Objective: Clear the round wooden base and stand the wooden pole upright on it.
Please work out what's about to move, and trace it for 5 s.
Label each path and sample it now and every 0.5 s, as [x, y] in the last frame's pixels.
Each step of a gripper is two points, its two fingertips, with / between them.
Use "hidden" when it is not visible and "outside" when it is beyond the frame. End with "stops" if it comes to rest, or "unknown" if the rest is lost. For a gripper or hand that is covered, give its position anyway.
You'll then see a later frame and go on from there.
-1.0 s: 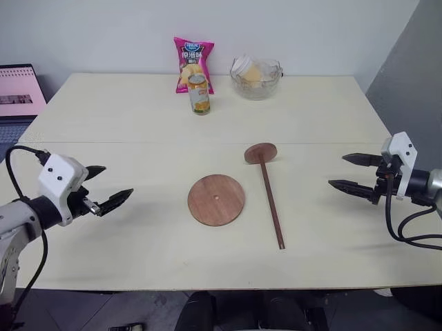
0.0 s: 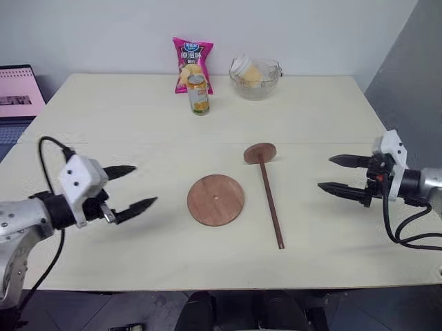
wooden pole with round cap: [267, 181] [266, 181] [265, 181] [264, 181] [248, 162] [226, 138] [205, 114] [189, 130] [189, 140] [190, 145] [191, 148]
left gripper: [136, 168]/[157, 198] [167, 174]/[182, 207] [183, 176]/[196, 211] [200, 178]/[210, 214] [181, 183]/[195, 217] [157, 189]/[176, 221] [134, 196]/[157, 224] [141, 196]/[161, 226] [148, 198]/[166, 228] [150, 197]/[168, 228] [152, 196]/[169, 226]
right gripper: [329, 159]/[317, 184] [304, 166]/[293, 187] [285, 170]/[272, 186] [265, 175]/[251, 185] [246, 162]/[237, 168] [222, 143]/[216, 150] [199, 124]/[194, 131] [182, 137]/[178, 145] [182, 145]/[177, 152] [184, 149]/[179, 156] [185, 153]/[179, 160]

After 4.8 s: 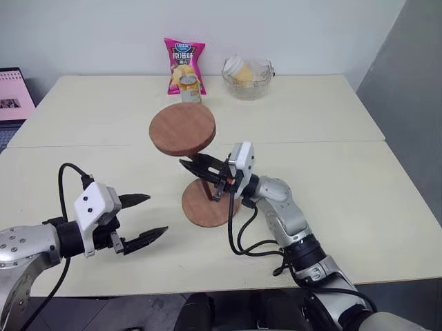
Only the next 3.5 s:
wooden pole with round cap: [191, 148] [191, 148] [194, 150] [196, 153] [203, 154] [209, 155] [209, 156] [201, 153]
right gripper: [184, 153]/[179, 160] [185, 152]/[180, 159] [188, 154]/[183, 161] [190, 157]/[185, 163] [195, 158]/[191, 164] [200, 159]/[196, 165] [200, 160]/[196, 167] [215, 185]/[208, 197]

